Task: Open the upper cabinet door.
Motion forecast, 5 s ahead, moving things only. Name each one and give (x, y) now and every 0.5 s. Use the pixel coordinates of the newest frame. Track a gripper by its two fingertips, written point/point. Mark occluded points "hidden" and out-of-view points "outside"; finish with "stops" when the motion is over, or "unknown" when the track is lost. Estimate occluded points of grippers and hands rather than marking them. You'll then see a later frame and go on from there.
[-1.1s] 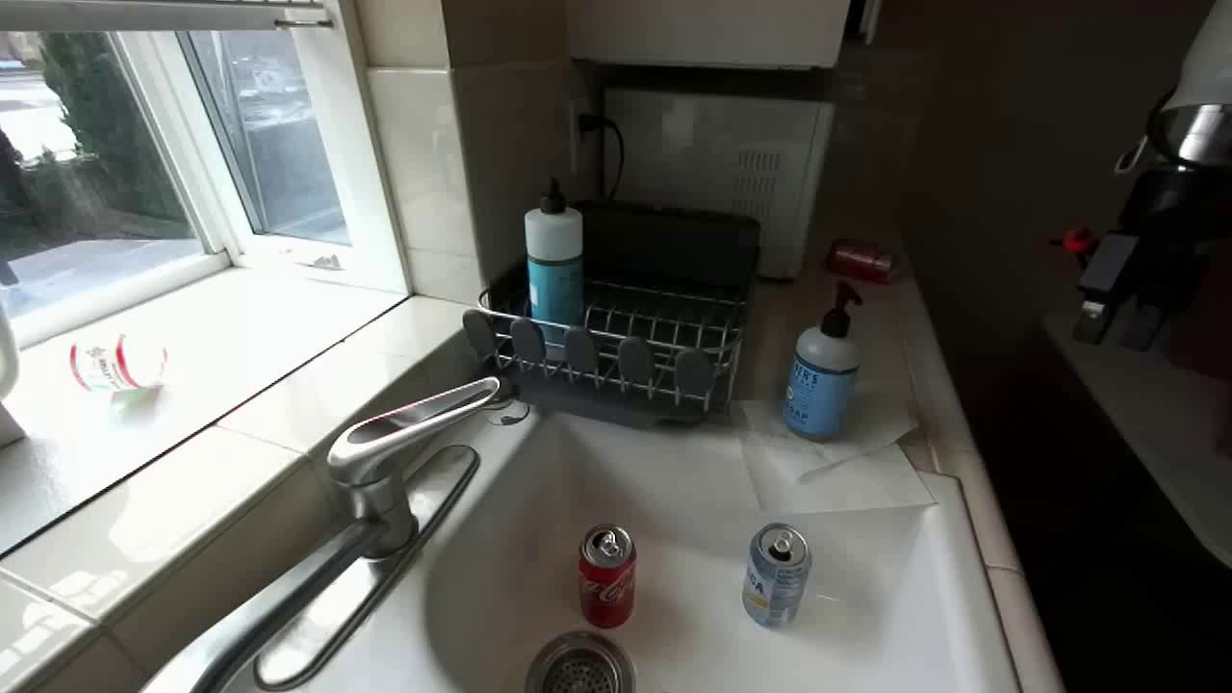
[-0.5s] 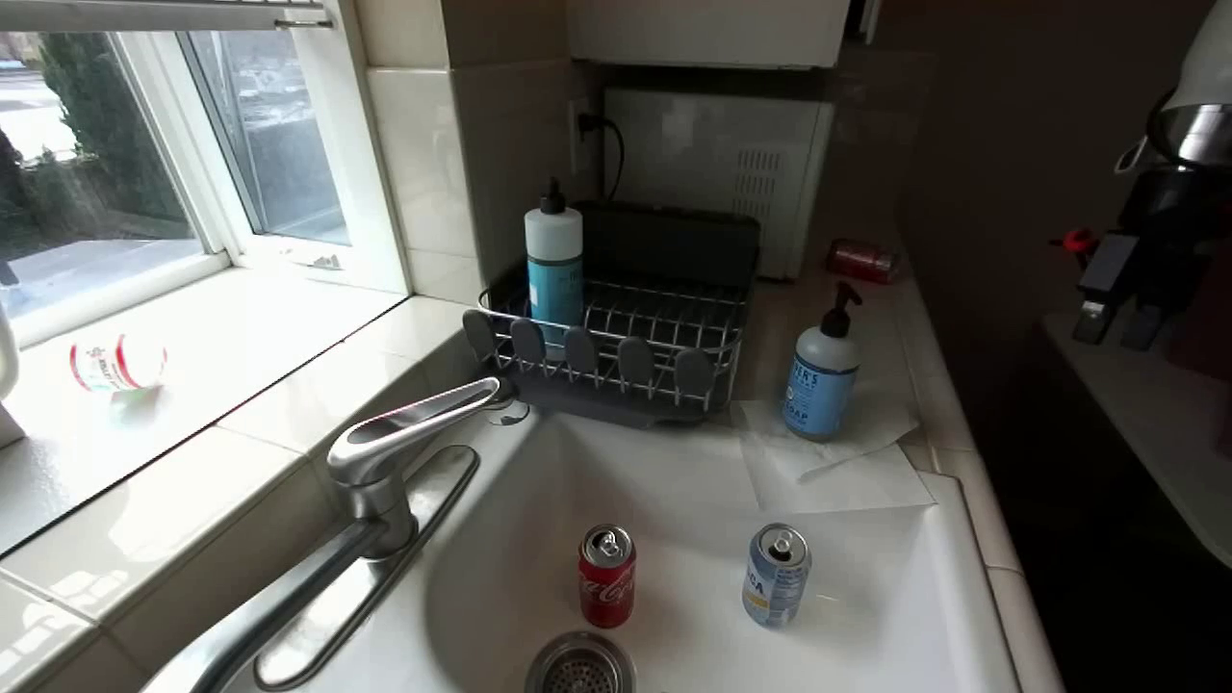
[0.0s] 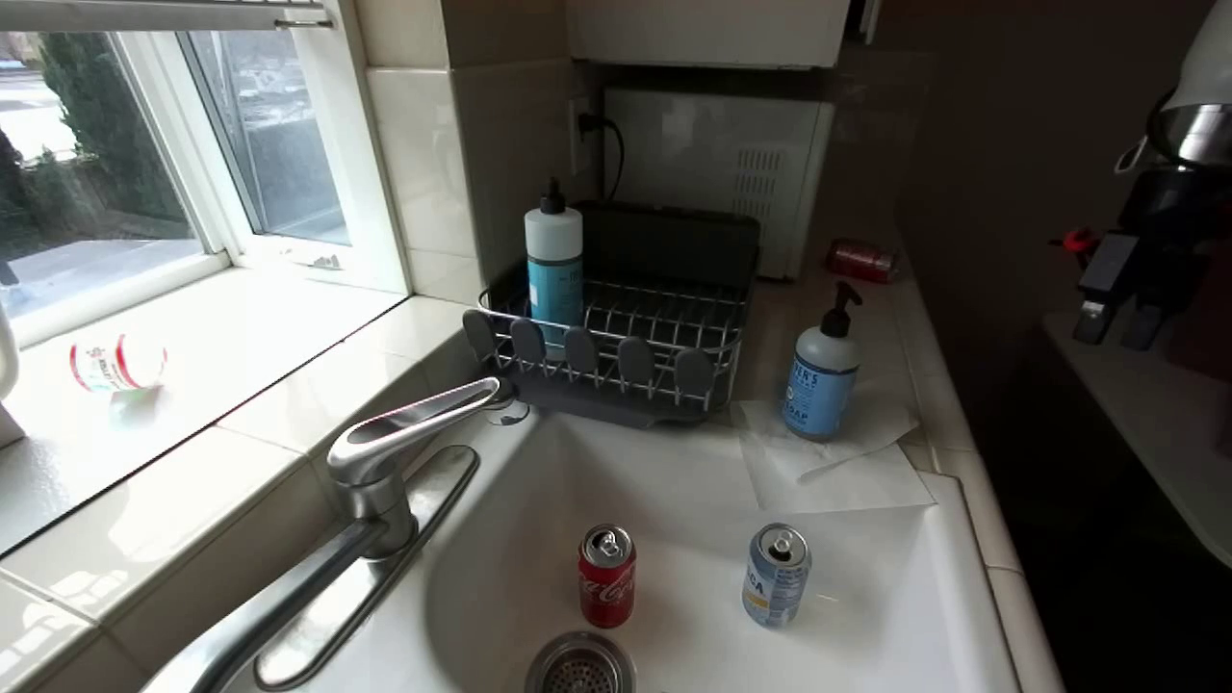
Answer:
robot gripper: (1086, 341)/(1136, 346) (1049, 288)/(1094, 297) outside outside outside outside outside outside outside outside outside

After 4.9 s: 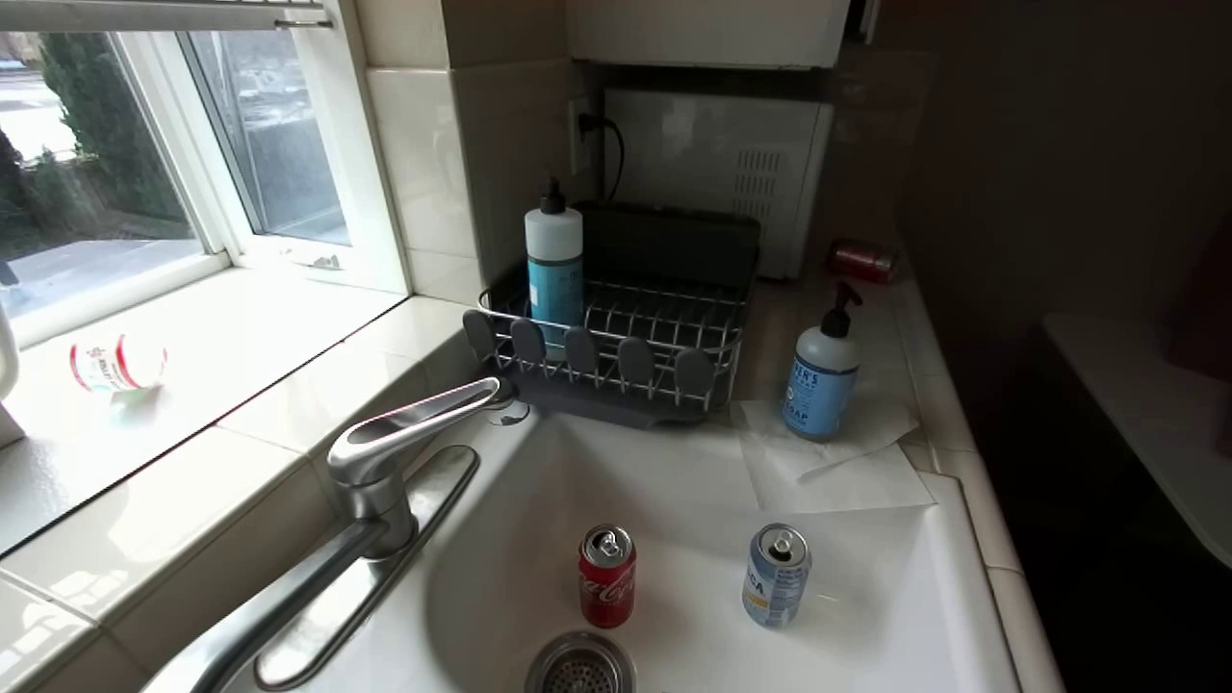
white cabinet door: (868, 19) (909, 20) (949, 21) (982, 21) (1002, 21) (1006, 21) (1005, 21) (1005, 21) (1005, 21) (1013, 21) (1021, 21)

